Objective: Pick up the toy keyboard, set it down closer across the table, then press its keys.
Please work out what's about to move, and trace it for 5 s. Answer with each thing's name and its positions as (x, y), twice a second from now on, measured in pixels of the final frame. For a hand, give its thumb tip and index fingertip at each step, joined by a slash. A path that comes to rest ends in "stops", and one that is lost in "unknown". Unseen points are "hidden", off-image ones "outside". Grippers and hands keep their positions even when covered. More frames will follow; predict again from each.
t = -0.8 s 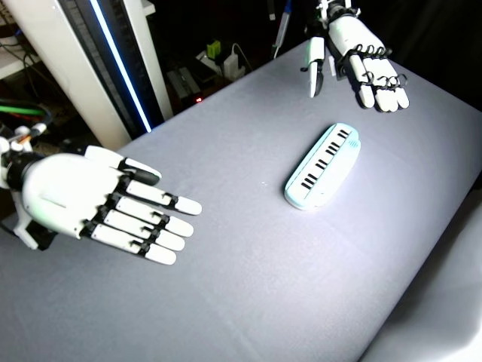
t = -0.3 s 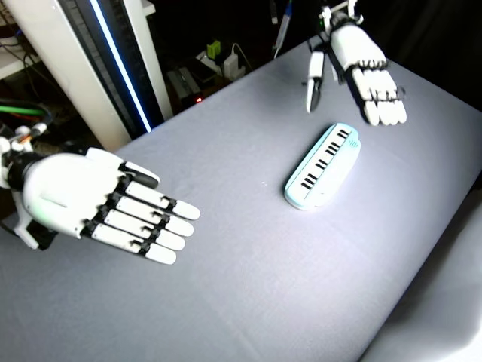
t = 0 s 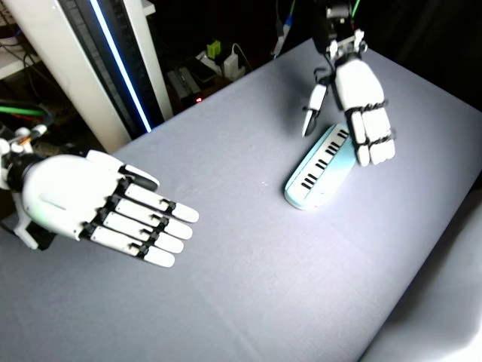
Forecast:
light blue toy keyboard: (323, 167) (323, 167) (326, 167) (294, 184) (262, 200) (230, 216) stops
left robot hand: (157, 186)/(197, 218) (157, 186)/(197, 219) (155, 189)/(195, 220) (157, 173)/(197, 202) (159, 158)/(200, 183) (160, 142)/(202, 165) (163, 145)/(206, 167) (175, 162)/(222, 186) (185, 180)/(235, 207) (182, 181)/(232, 207) (179, 185)/(221, 219)
right robot hand: (305, 135)/(364, 164) (301, 149)/(354, 186) (308, 154)/(356, 187) (280, 166)/(317, 207) (251, 177)/(278, 227) (223, 189)/(240, 247) (240, 175)/(267, 228) (294, 141)/(340, 170) (317, 116)/(375, 123) (320, 110)/(380, 112) (320, 109)/(381, 108)

